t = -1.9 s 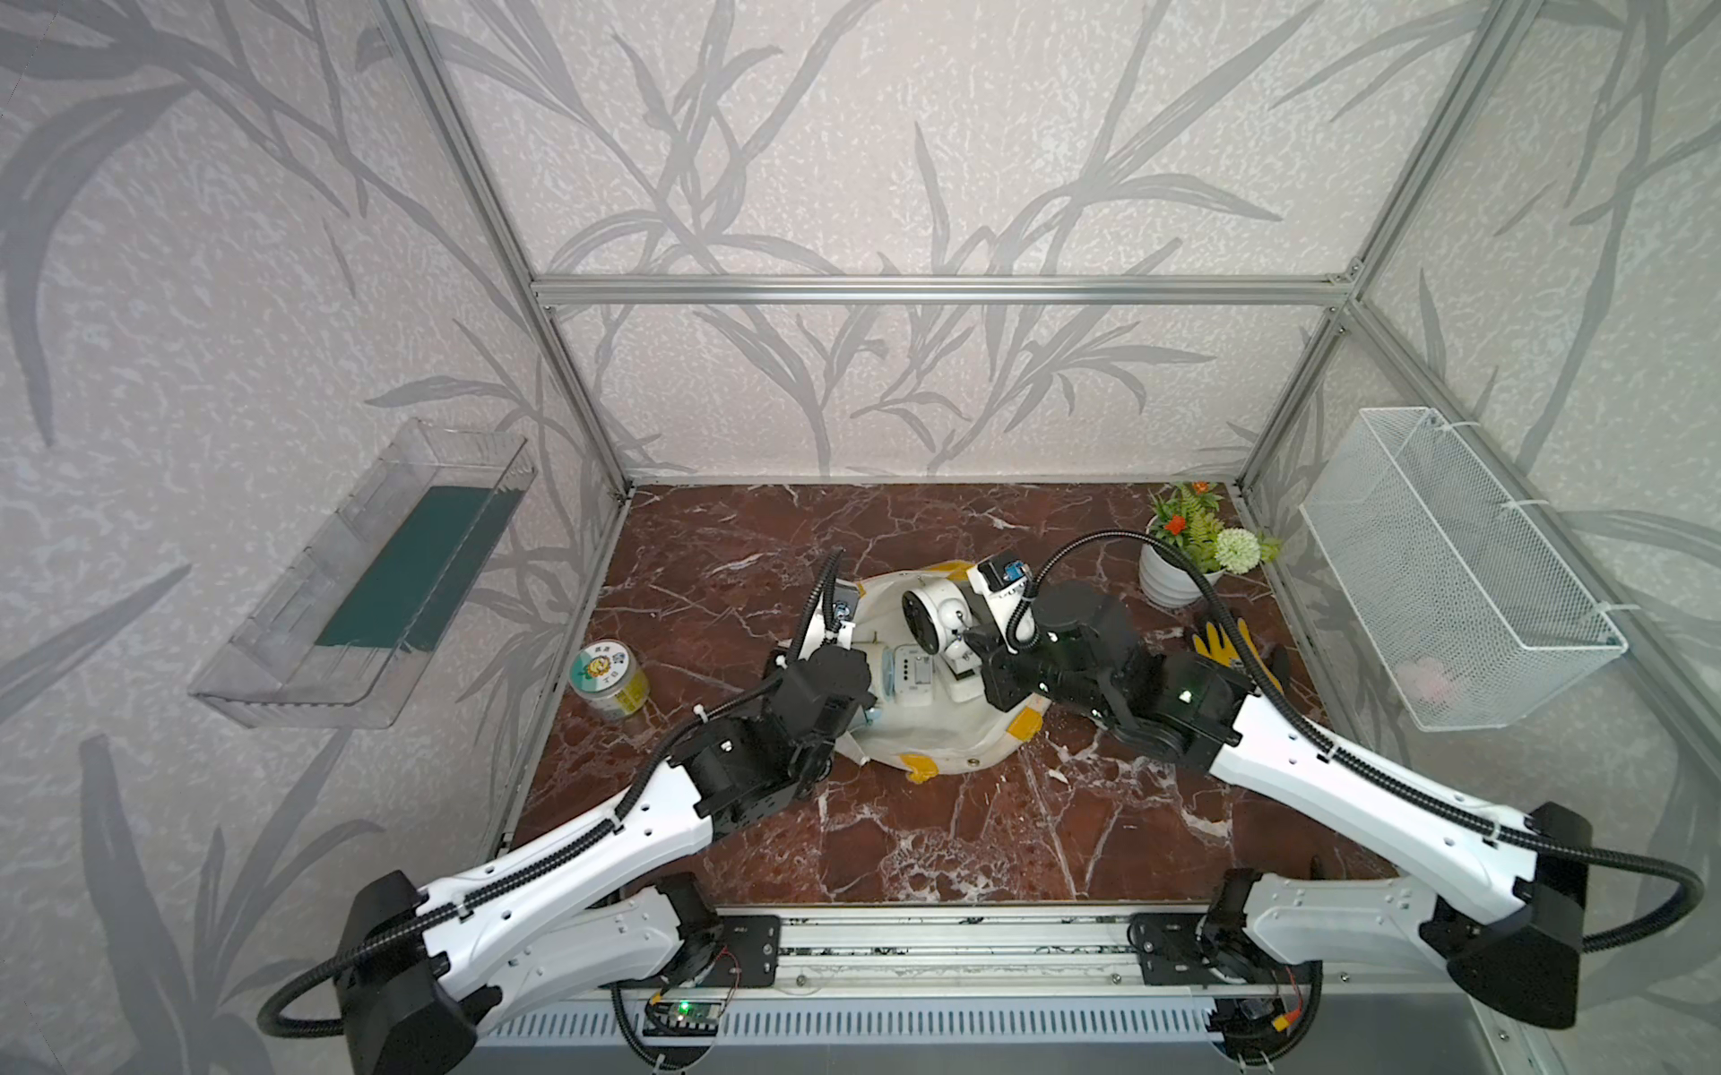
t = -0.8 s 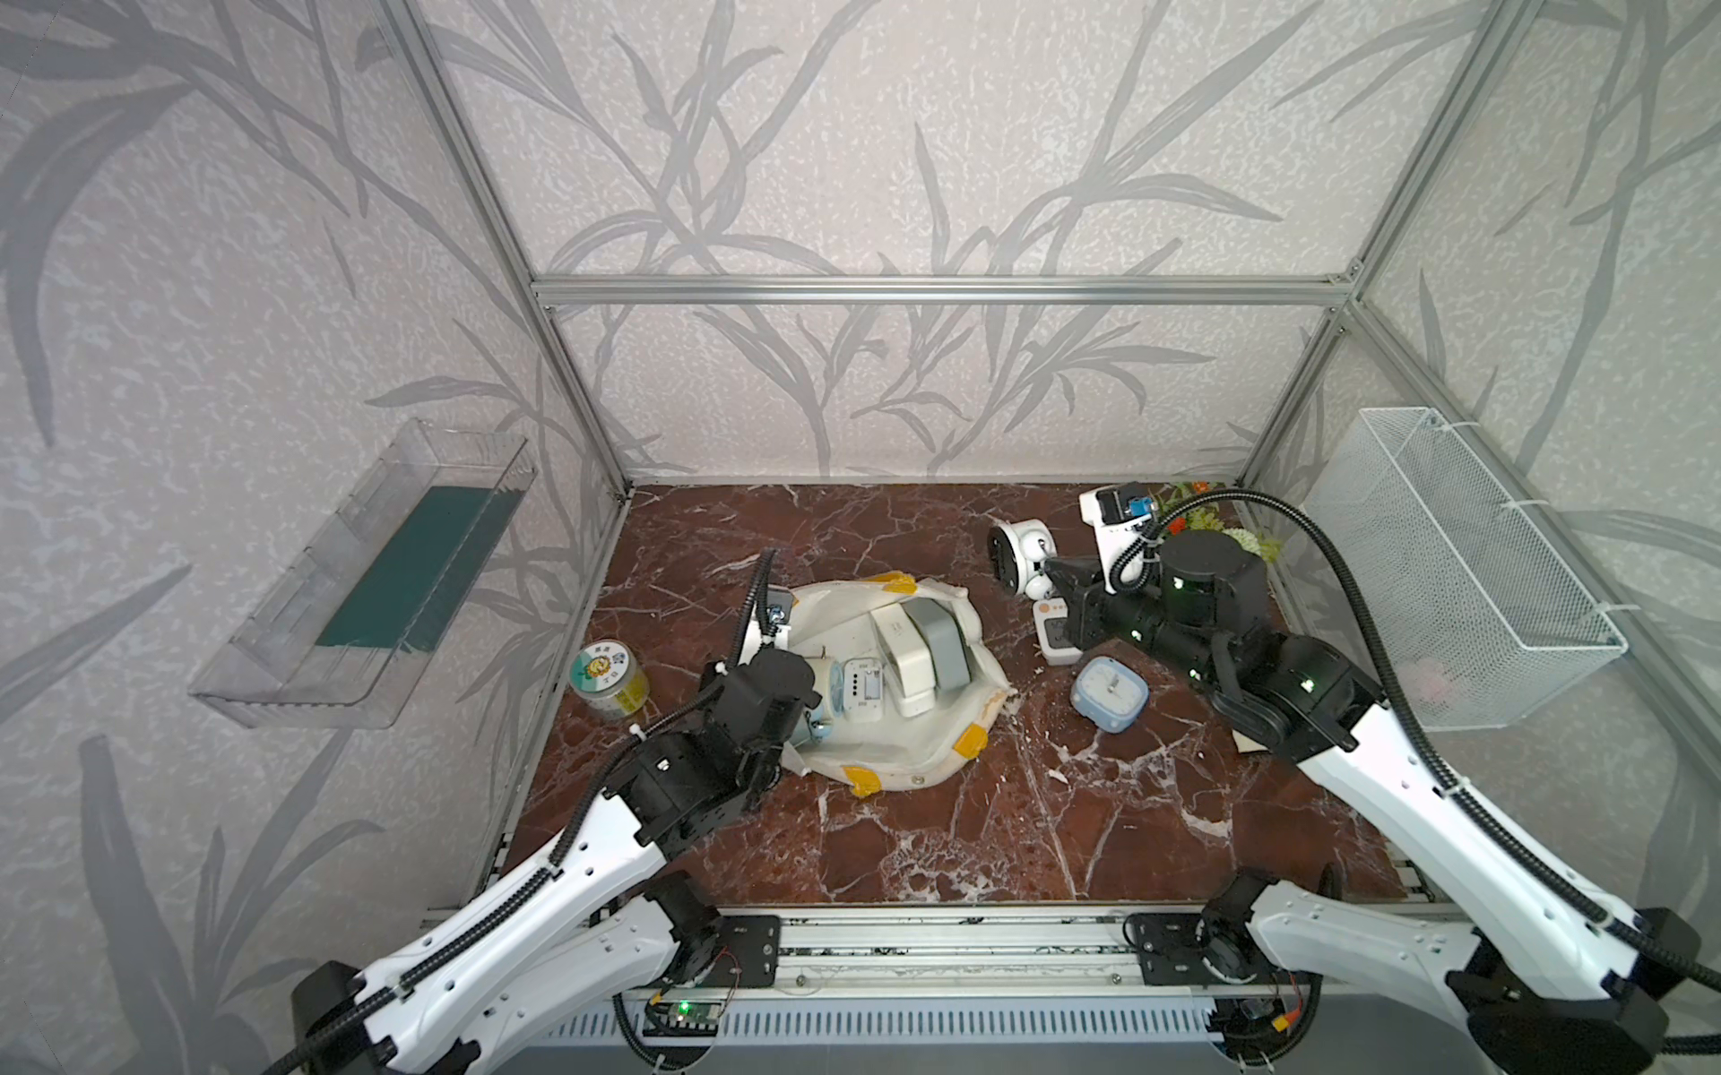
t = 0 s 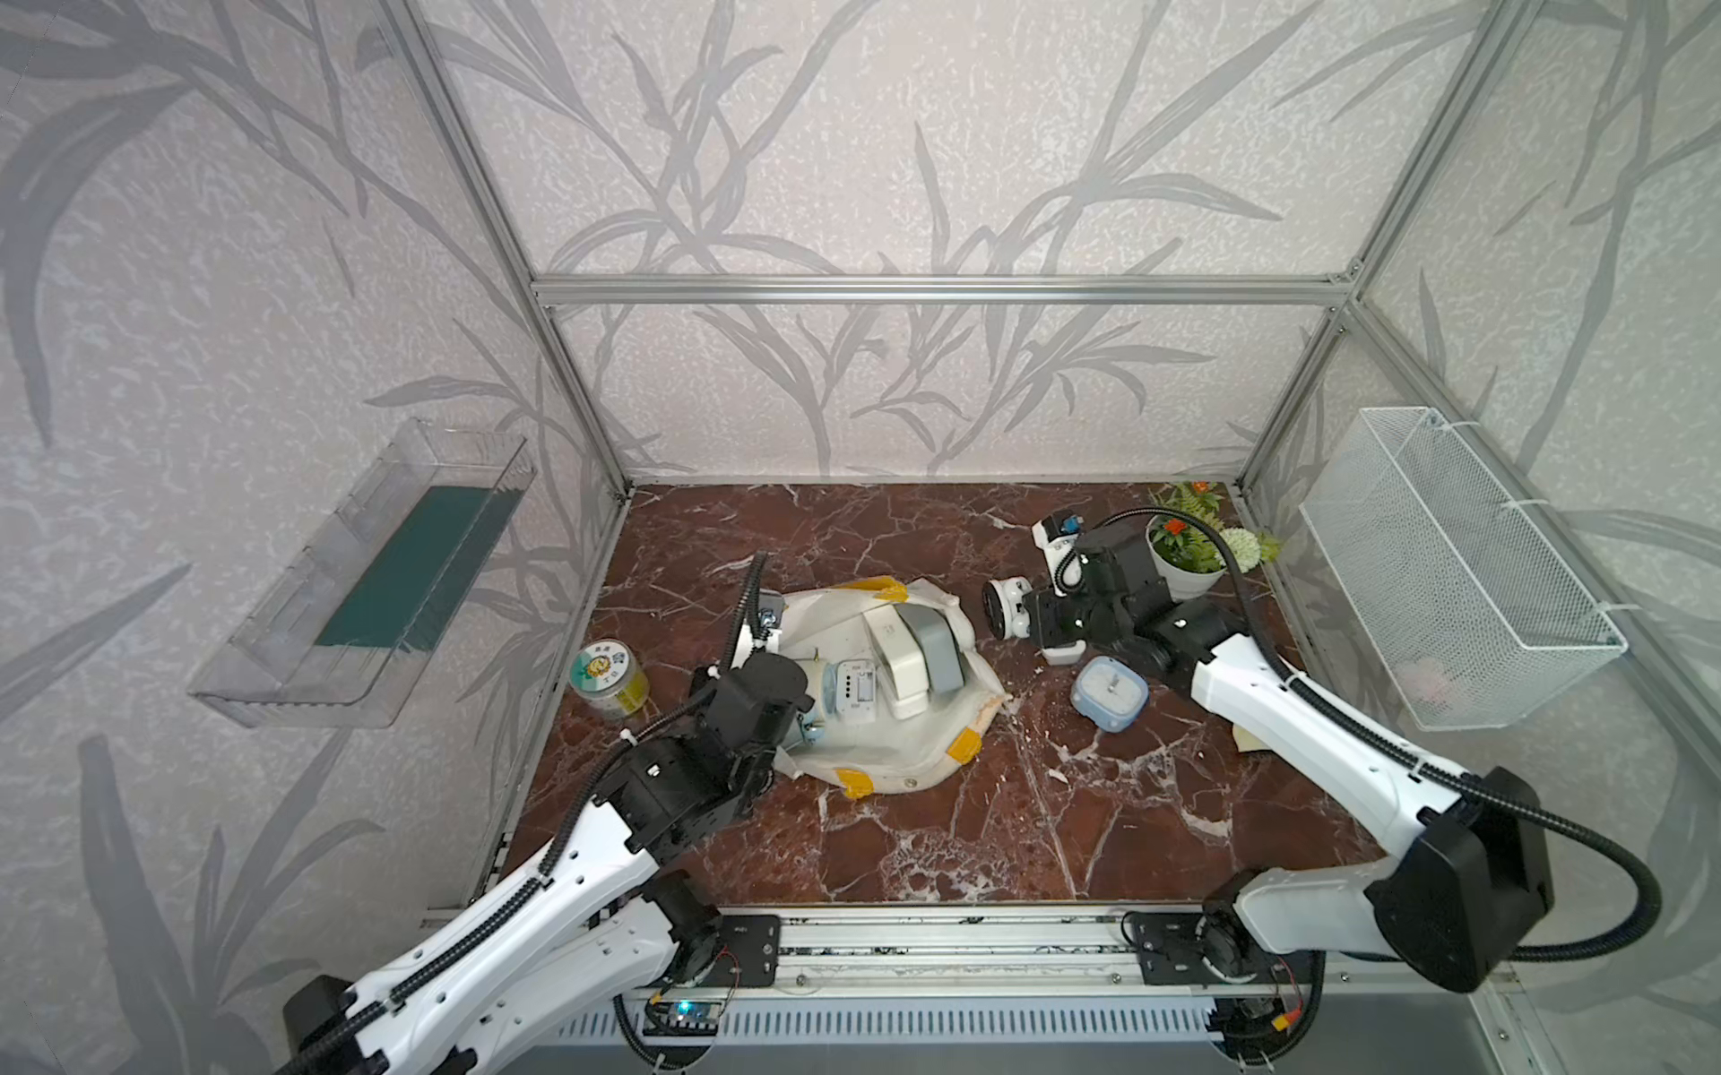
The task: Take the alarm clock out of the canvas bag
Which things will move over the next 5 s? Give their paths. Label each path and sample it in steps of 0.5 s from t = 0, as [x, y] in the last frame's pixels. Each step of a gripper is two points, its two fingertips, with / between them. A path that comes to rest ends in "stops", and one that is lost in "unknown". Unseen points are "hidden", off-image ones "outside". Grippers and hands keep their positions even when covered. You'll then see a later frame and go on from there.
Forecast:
robot's right gripper: [1027, 596]/[1027, 596] [1025, 607]/[1026, 607] [1023, 615]/[1024, 615] [1020, 609]/[1020, 609] [1018, 605]/[1019, 605] [1011, 610]/[1020, 610] [1004, 609]/[1025, 611] [1002, 604]/[1027, 606] [1010, 590]/[1042, 593] [1012, 612]/[1053, 608] [937, 680]/[979, 650]

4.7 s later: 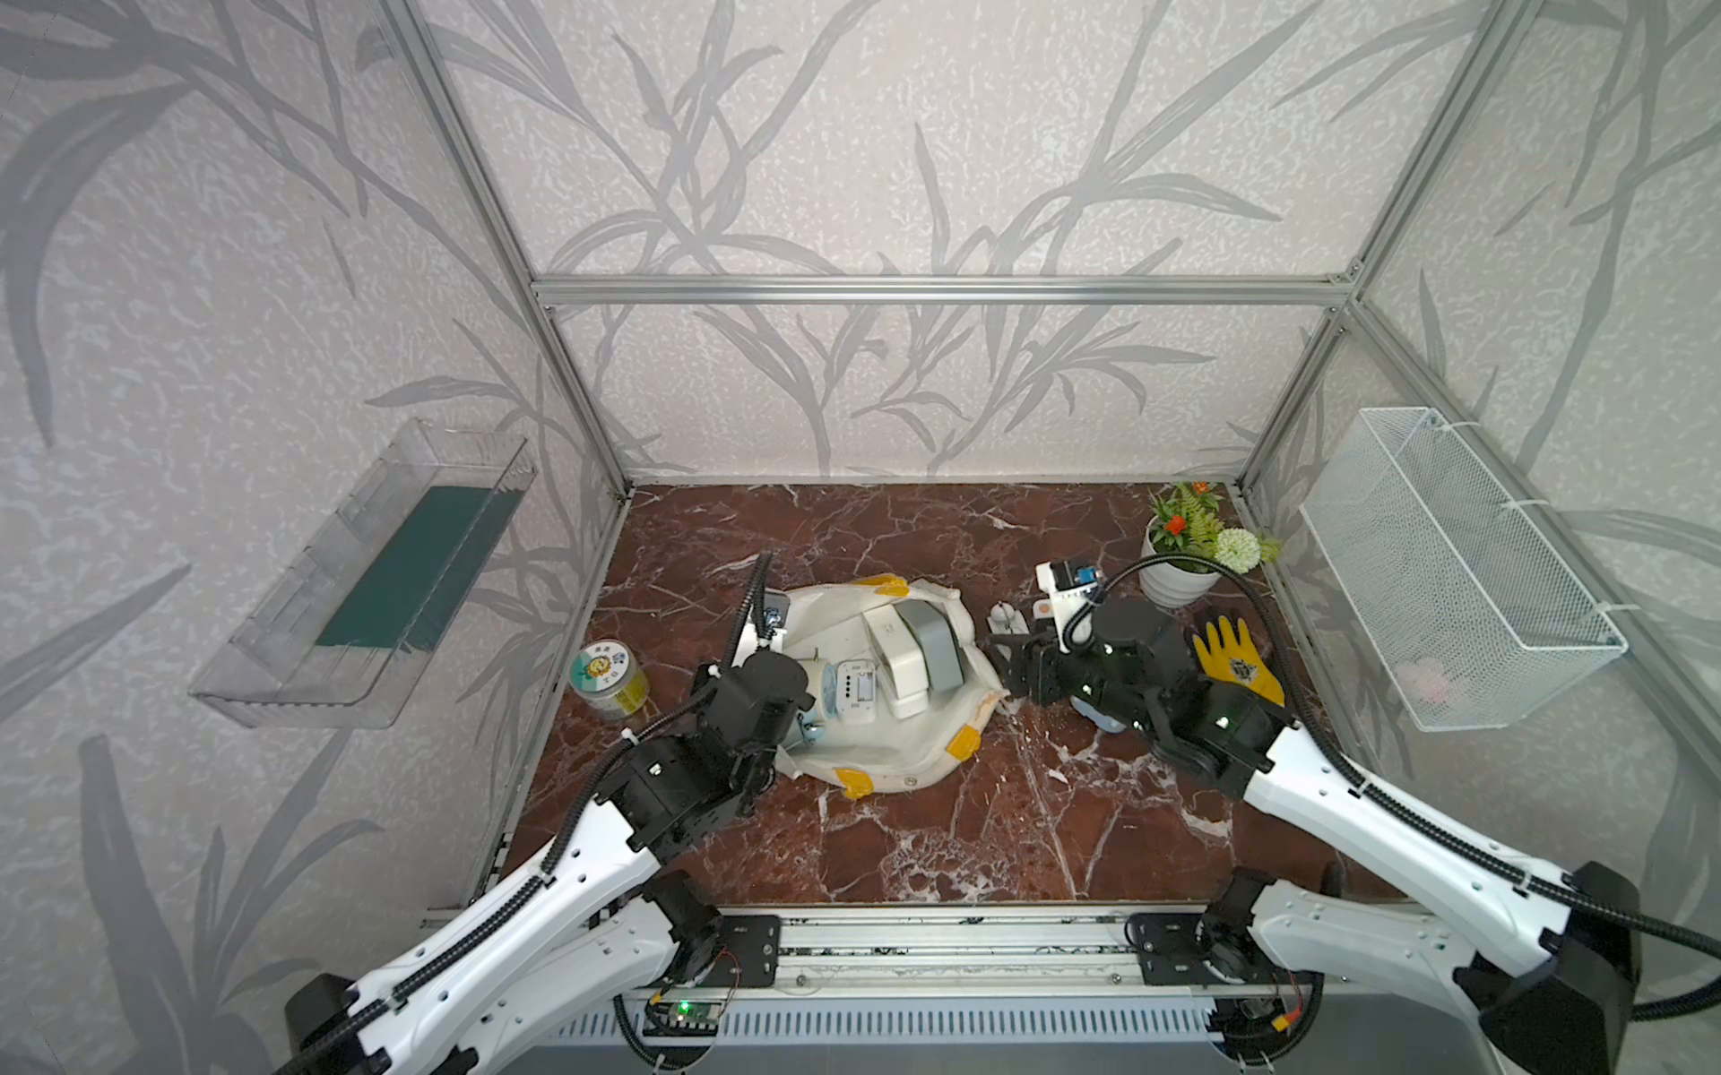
robot's left gripper: [743, 635]/[745, 636] [746, 635]/[748, 635] [762, 627]/[764, 627] [772, 640]/[774, 640] [788, 648]/[789, 648] [795, 654]/[796, 654] [790, 663]/[792, 664] [795, 671]/[797, 672] [793, 671]/[795, 672] [788, 667]/[790, 667] [778, 662]/[780, 663]
robot's right gripper: [992, 638]/[1035, 623] [902, 720]/[941, 684] [868, 753]/[901, 721] [865, 758]/[902, 730] [859, 739]/[904, 716] [838, 724]/[887, 709] [839, 714]/[888, 701] [837, 694]/[880, 681] [850, 696]/[882, 683] [859, 705]/[890, 691] [867, 714]/[898, 698]

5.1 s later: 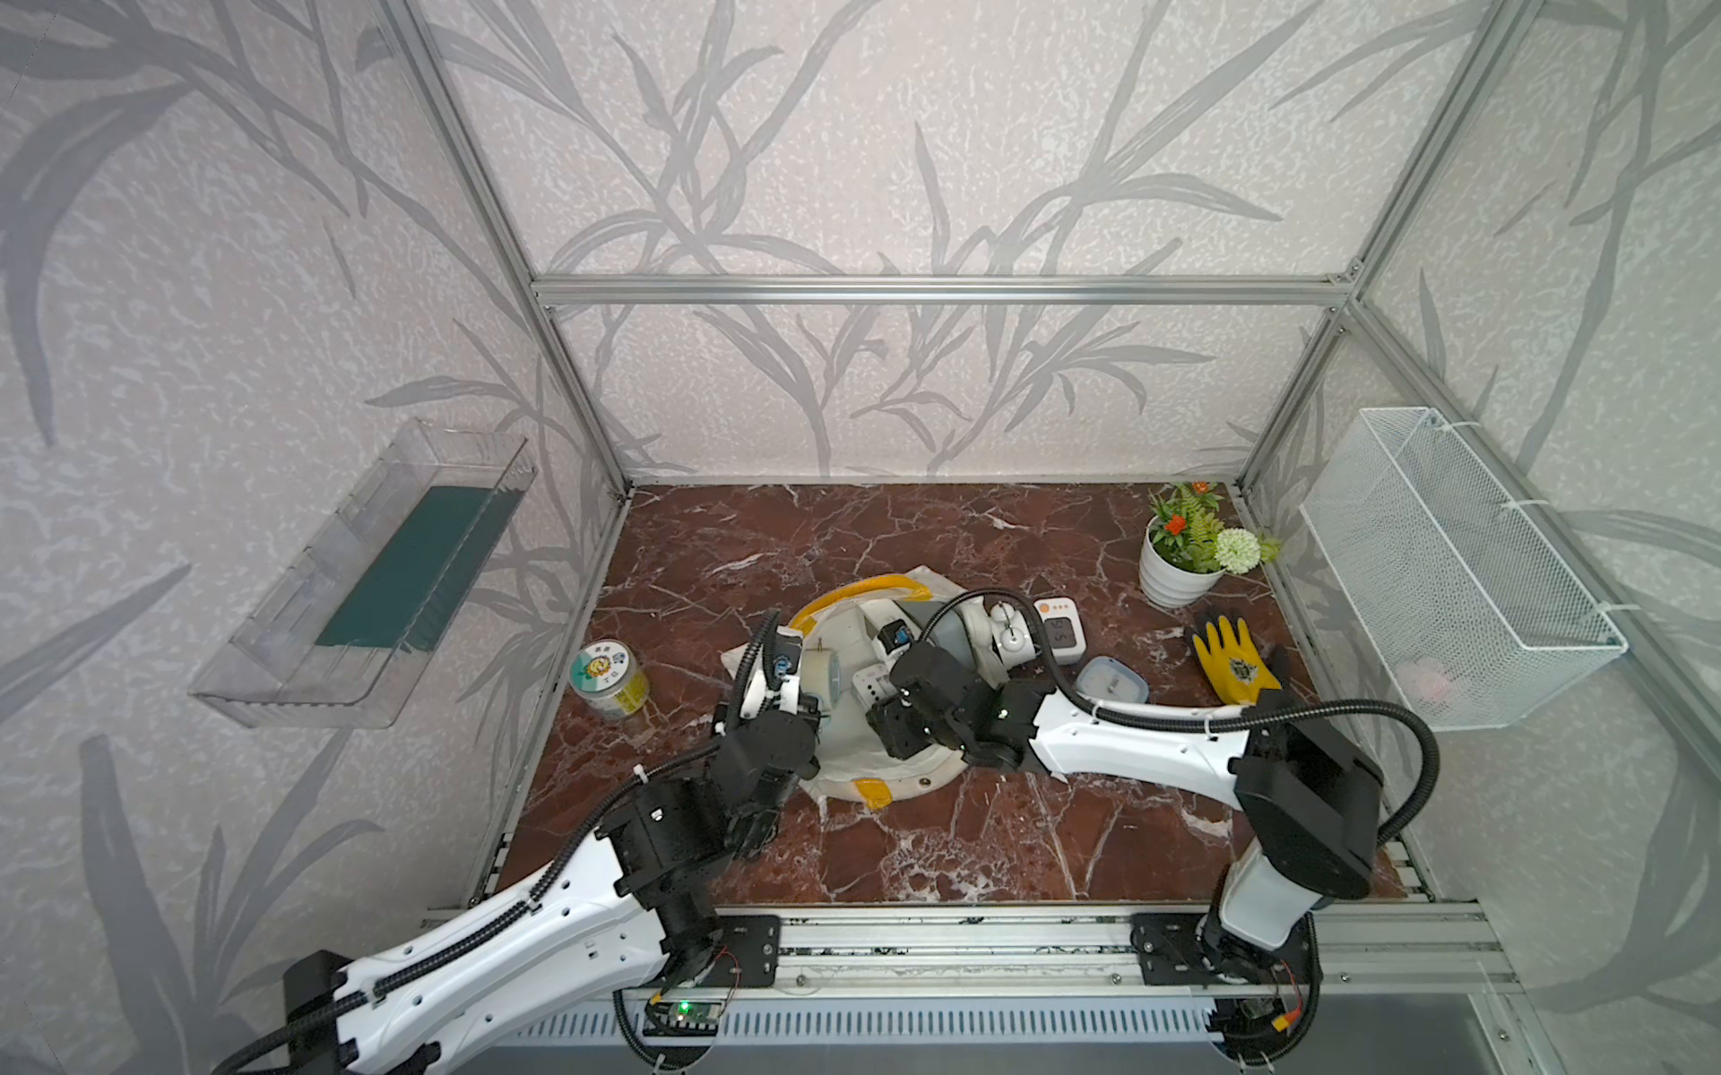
small white clock with black knobs: [874, 688] [883, 684] [908, 671] [957, 642] [1011, 629] [1050, 630] [1059, 648] [1058, 678] [1053, 697] stops
robot's right gripper: [868, 713]/[899, 697] [876, 712]/[905, 692] [899, 703]/[928, 681] [954, 667]/[984, 648] [1008, 645]/[1041, 632] [1041, 653]/[1076, 645] [1051, 666]/[1086, 662] [1047, 690]/[1081, 687] [1041, 707]/[1075, 705] stops

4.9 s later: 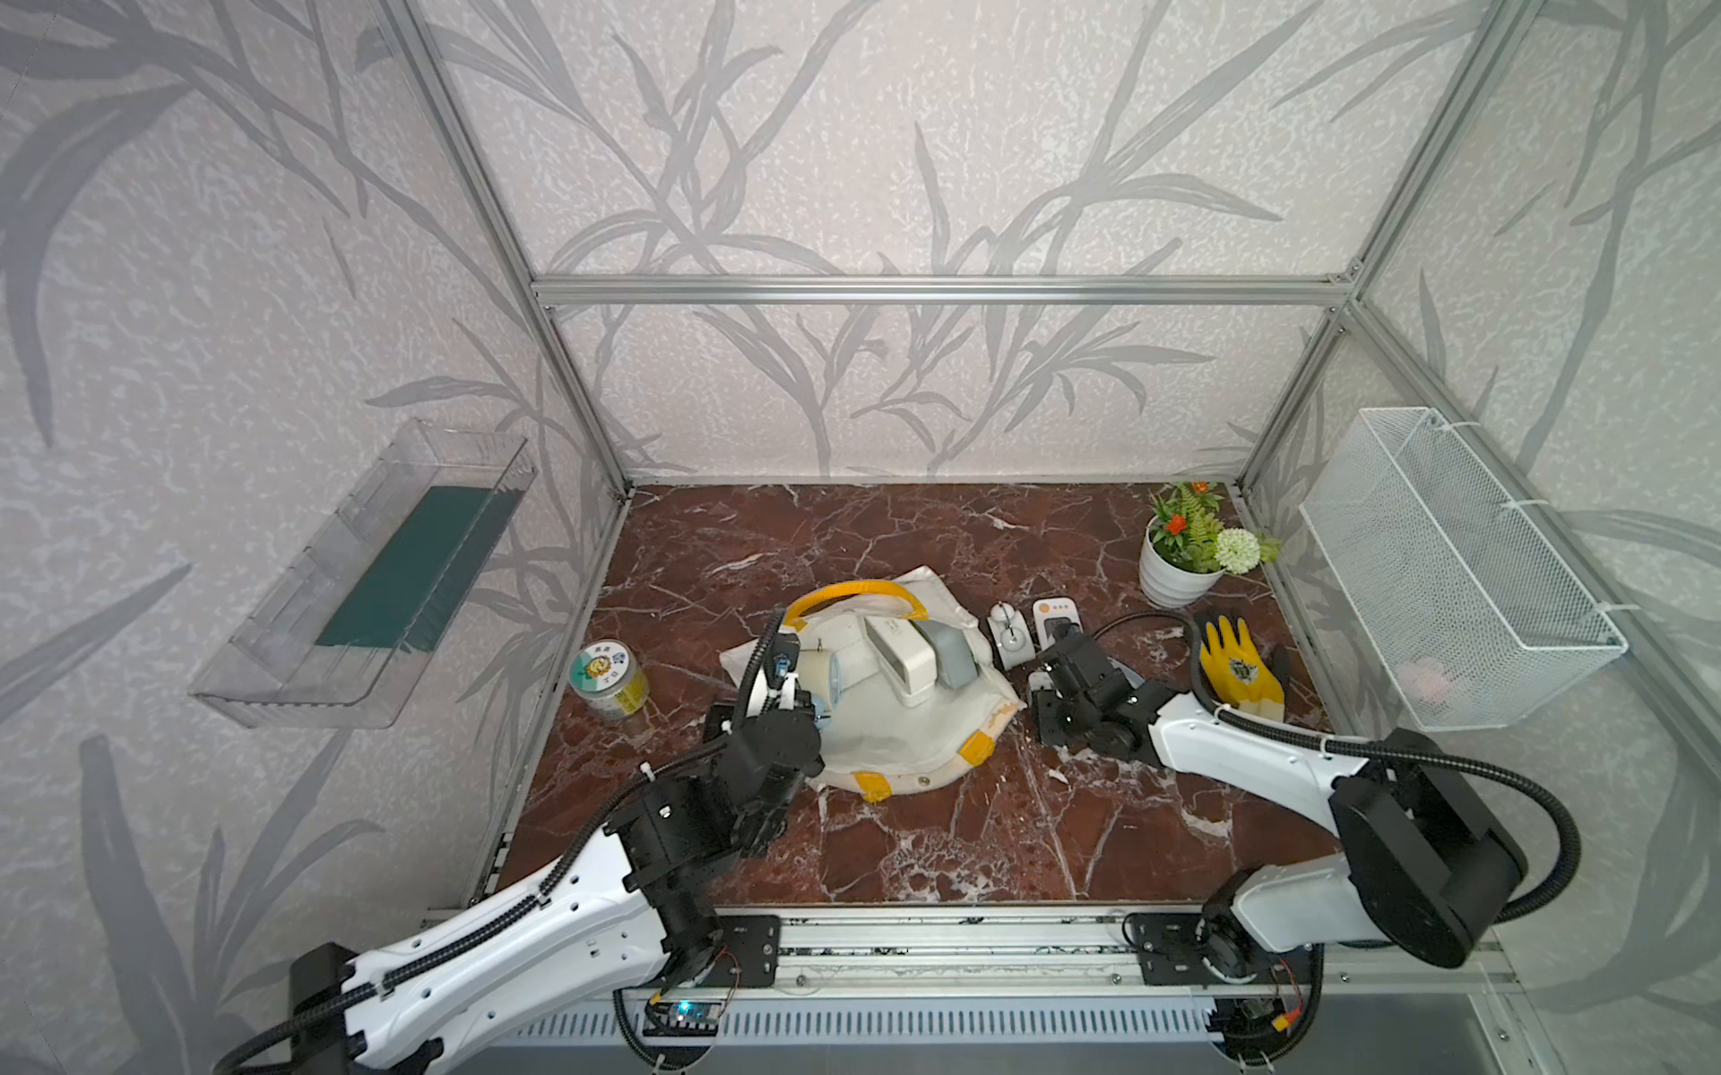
robot's right gripper: [1033, 709]/[1066, 708] [1033, 716]/[1070, 715] [1030, 718]/[1073, 716] [1033, 707]/[1078, 706] [1044, 685]/[1092, 686] [1024, 683]/[1070, 675] [989, 701]/[1035, 678] [950, 736]/[991, 702] [916, 745]/[954, 708] [890, 744]/[929, 708] [883, 722]/[928, 687]

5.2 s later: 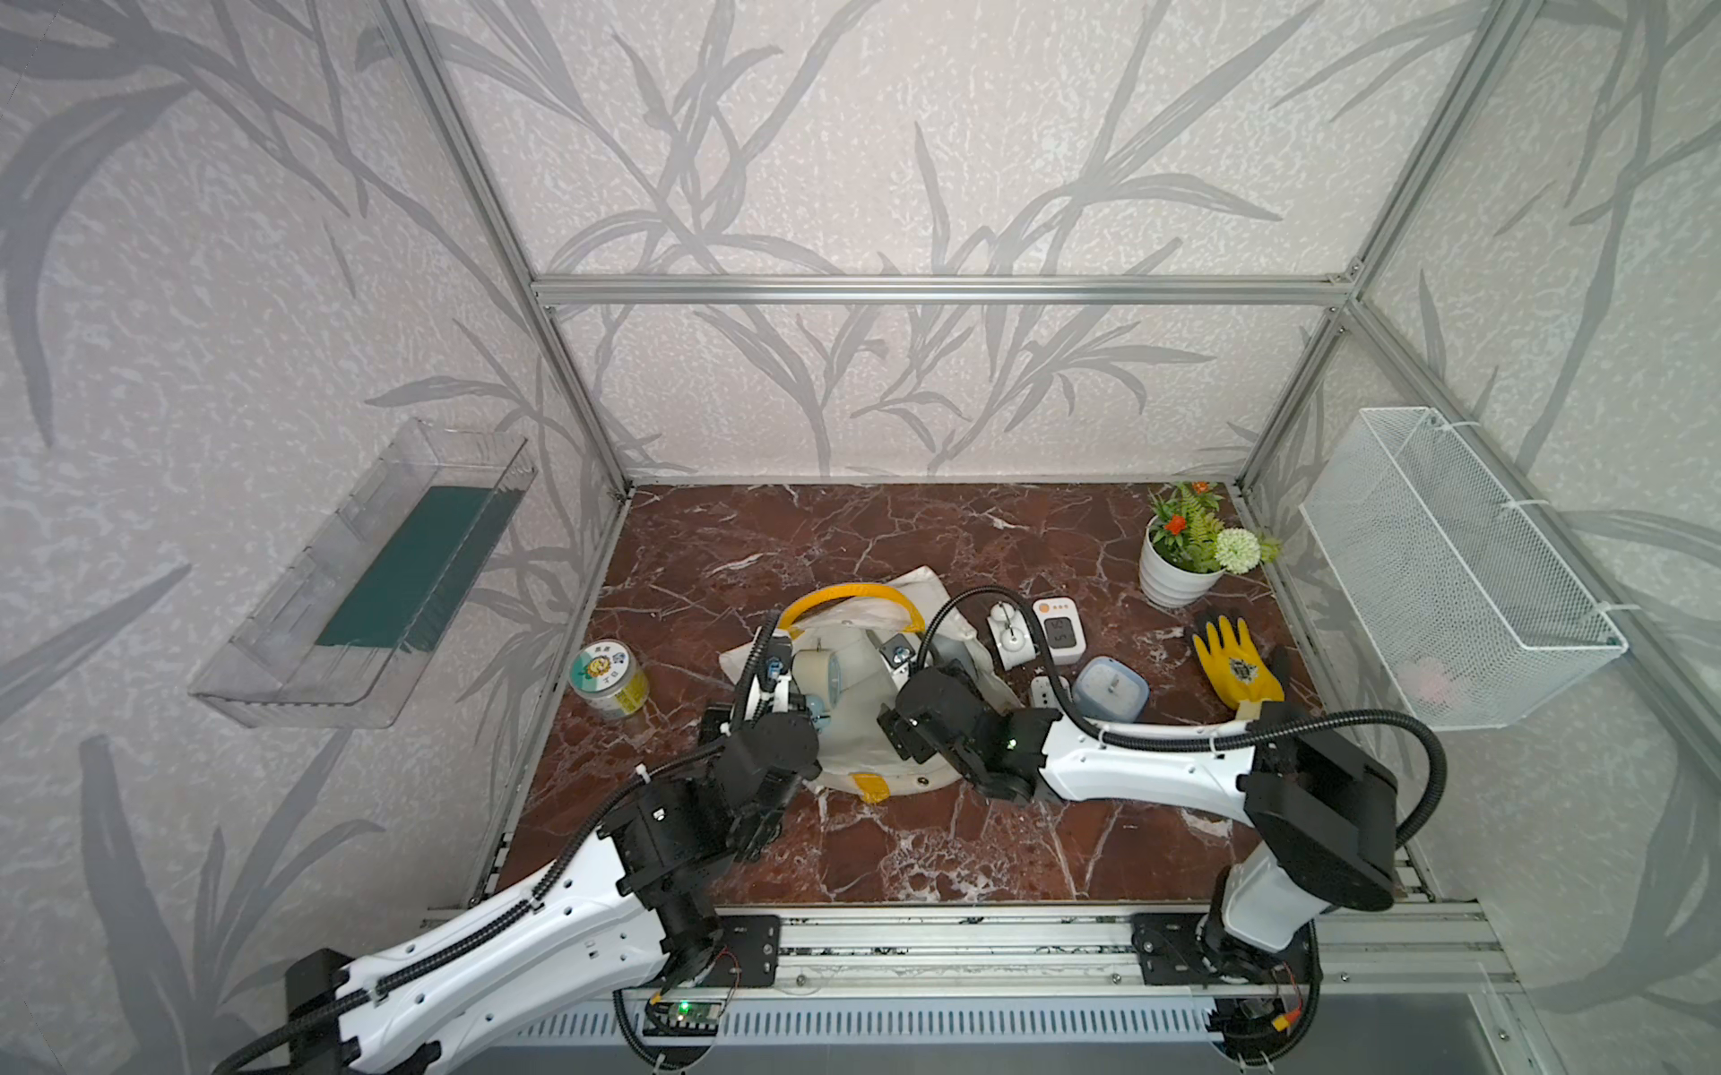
long white digital clock: [904, 664] [890, 658] [881, 654] [873, 649] [865, 645] [862, 645] [861, 646] [863, 647] [868, 649] [878, 652] [901, 658]
robot's right gripper: [883, 704]/[930, 671] [872, 686]/[919, 656] [871, 674]/[914, 647] [859, 676]/[900, 650] [850, 668]/[888, 645] [853, 669]/[888, 648] [860, 667]/[885, 652] [867, 674]/[892, 658] [874, 677]/[900, 660] [888, 678]/[914, 661] [913, 690]/[938, 670]

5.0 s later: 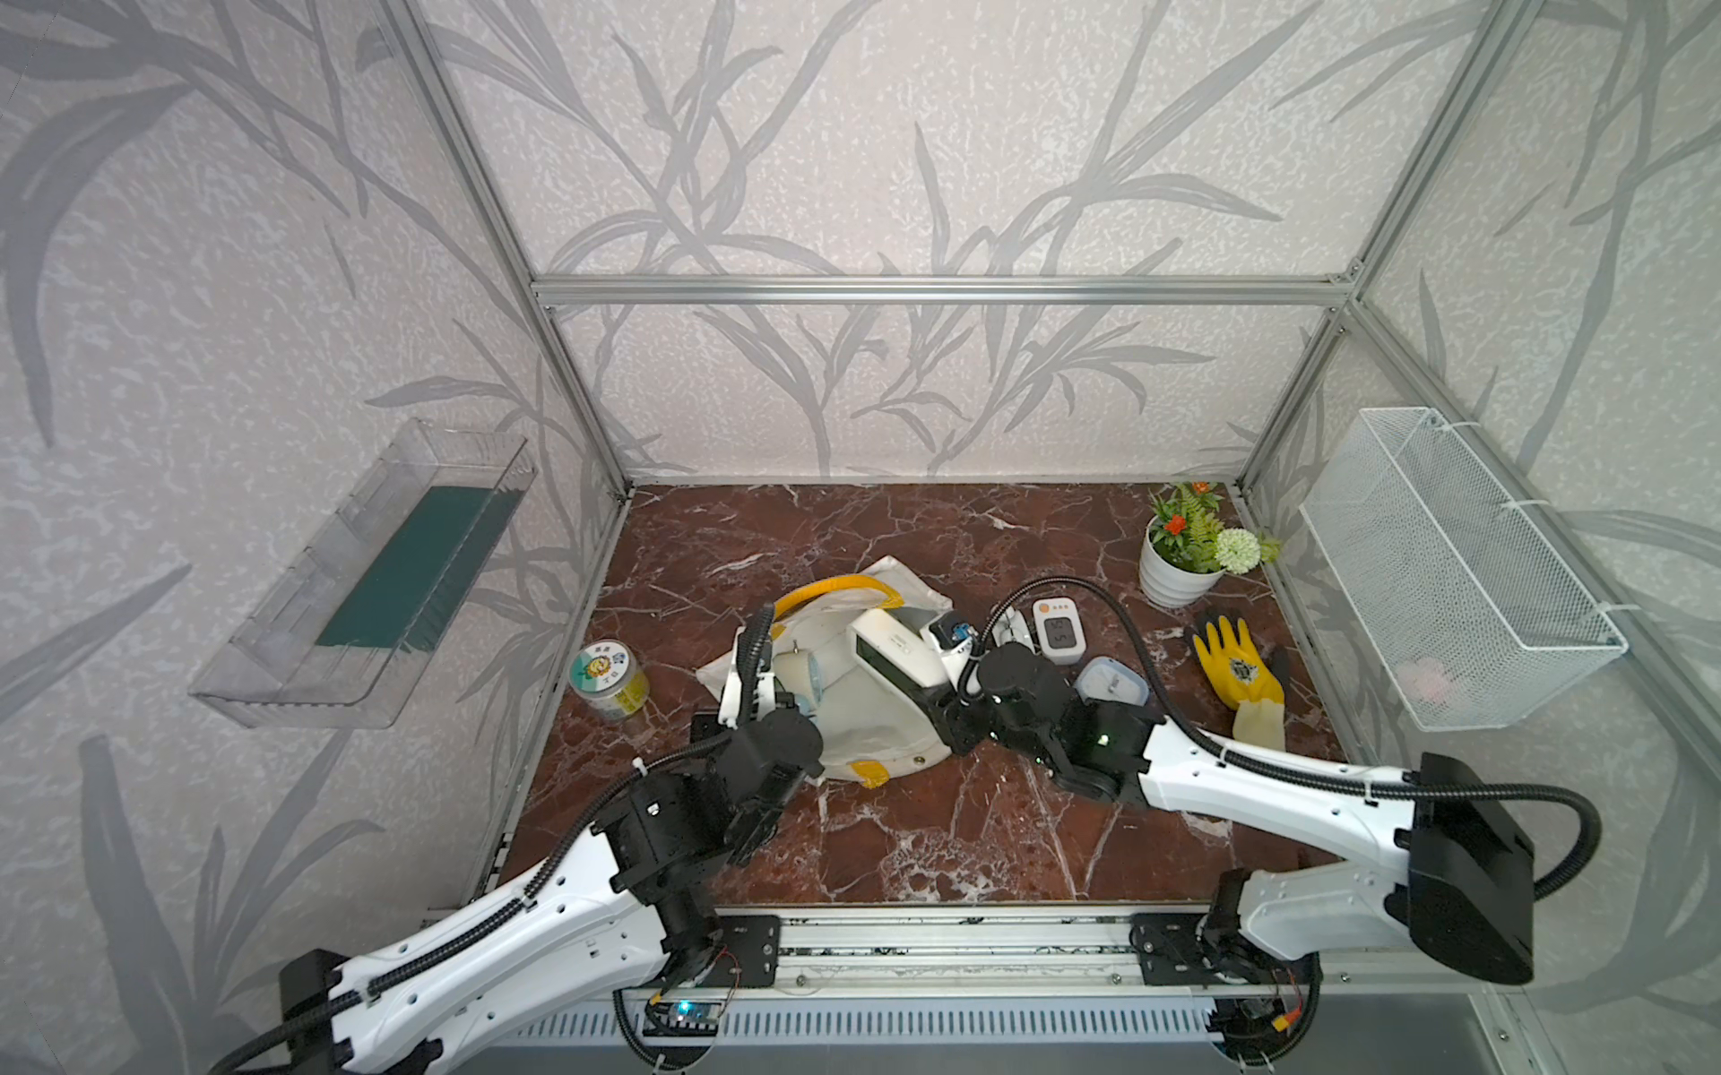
cream canvas bag with yellow handles: [858, 675] [856, 674] [845, 674] [833, 684] [816, 692] stops
long white digital clock: [901, 658] [941, 647] [995, 619] [1004, 615] [996, 629] [982, 638] [968, 635] [959, 628] stops
grey-blue square clock: [920, 637] [916, 636] [902, 635] [893, 652] [879, 662] stops
small white clock with LCD screen: hidden [876, 657] [862, 655] [855, 663] [839, 673] stops
light blue and beige round clock: [793, 683] [791, 683] [778, 683] [766, 686] [751, 692] [739, 698] stops
robot's left gripper: [743, 666]/[745, 666] [742, 667]/[744, 667] [725, 673]/[727, 673] [705, 678]/[706, 678] [682, 683]/[684, 683] [664, 687]/[666, 687] stops
robot's right gripper: [913, 690]/[938, 670] [958, 678]/[984, 659] [1012, 648]/[1041, 634] [1012, 647]/[1041, 634] [1003, 655]/[1032, 644] [988, 661]/[1017, 651] [967, 654]/[995, 646] [953, 645]/[982, 641] stops

